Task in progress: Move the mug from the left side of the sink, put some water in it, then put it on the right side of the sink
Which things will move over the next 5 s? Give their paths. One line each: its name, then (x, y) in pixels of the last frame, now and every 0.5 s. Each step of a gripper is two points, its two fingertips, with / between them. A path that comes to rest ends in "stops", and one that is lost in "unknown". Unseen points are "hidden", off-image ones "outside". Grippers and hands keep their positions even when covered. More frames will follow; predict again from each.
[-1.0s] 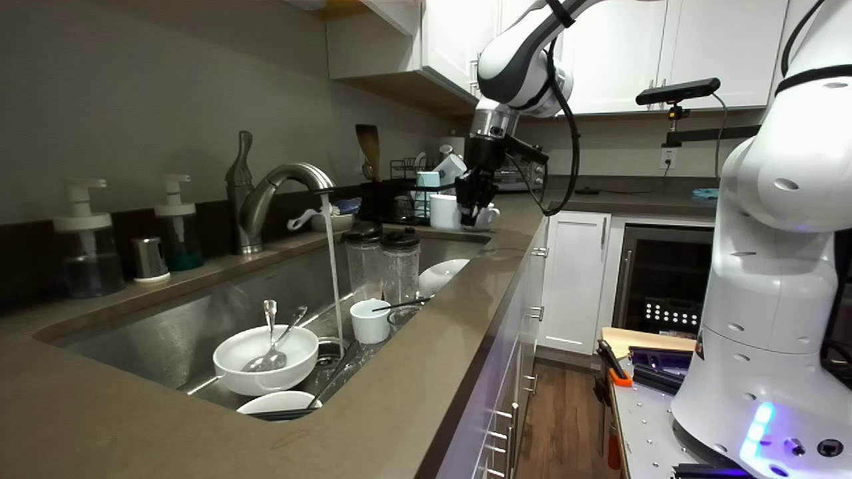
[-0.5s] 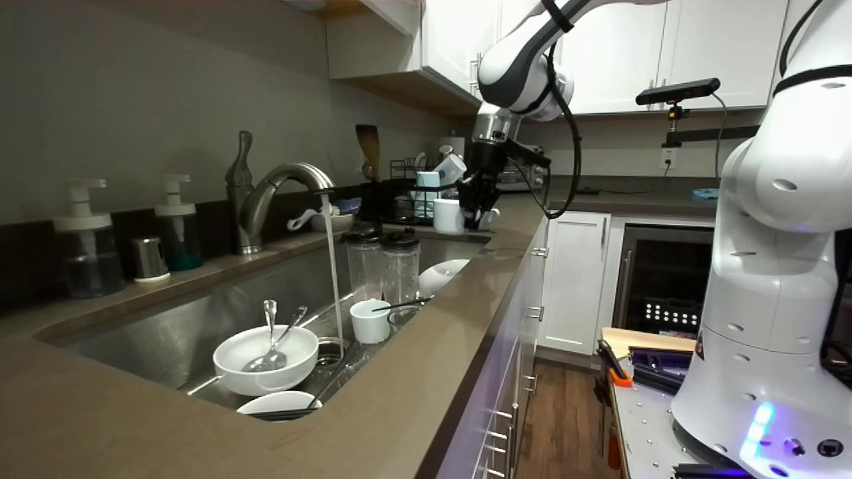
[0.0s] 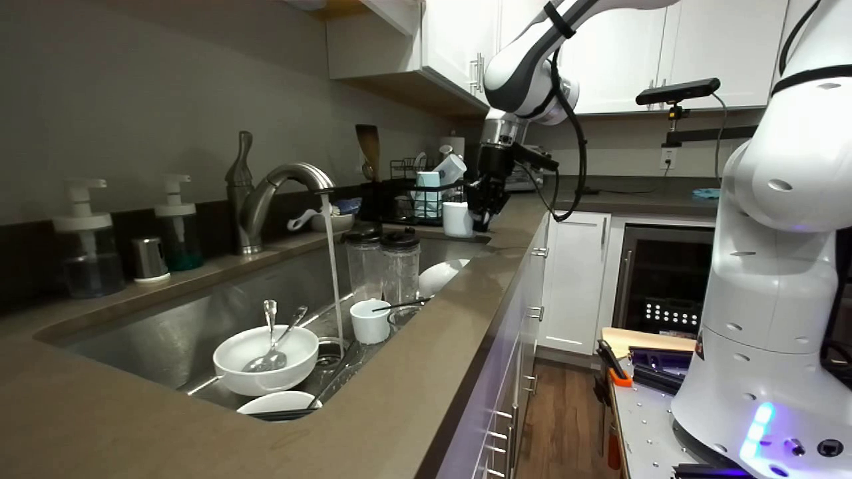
white mug: (461, 220) (467, 215) (470, 213) (473, 212) (477, 212) (481, 214) stops
gripper: (482, 232)/(477, 232) (488, 228)/(484, 228) (489, 220)/(484, 219) (494, 220)/(490, 220) (498, 221)/(493, 221) (502, 223)/(497, 223) (502, 222)/(498, 222) (501, 222)/(497, 221) (502, 223)/(498, 223) (500, 224)/(495, 224) (497, 227)/(492, 227)

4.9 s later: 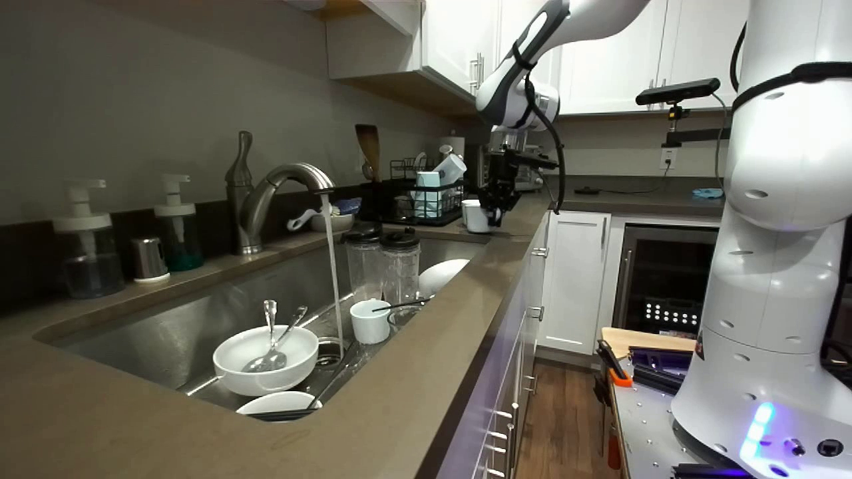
gripper: (497, 227)/(492, 227) (494, 227)/(490, 227) (493, 223)/(488, 222) (495, 223)/(490, 223) (497, 223)/(492, 223) (490, 225)/(486, 225) (487, 226)/(482, 226) (489, 227)/(483, 227) (496, 222)/(479, 222) (507, 208)/(481, 211) (509, 190)/(483, 195)

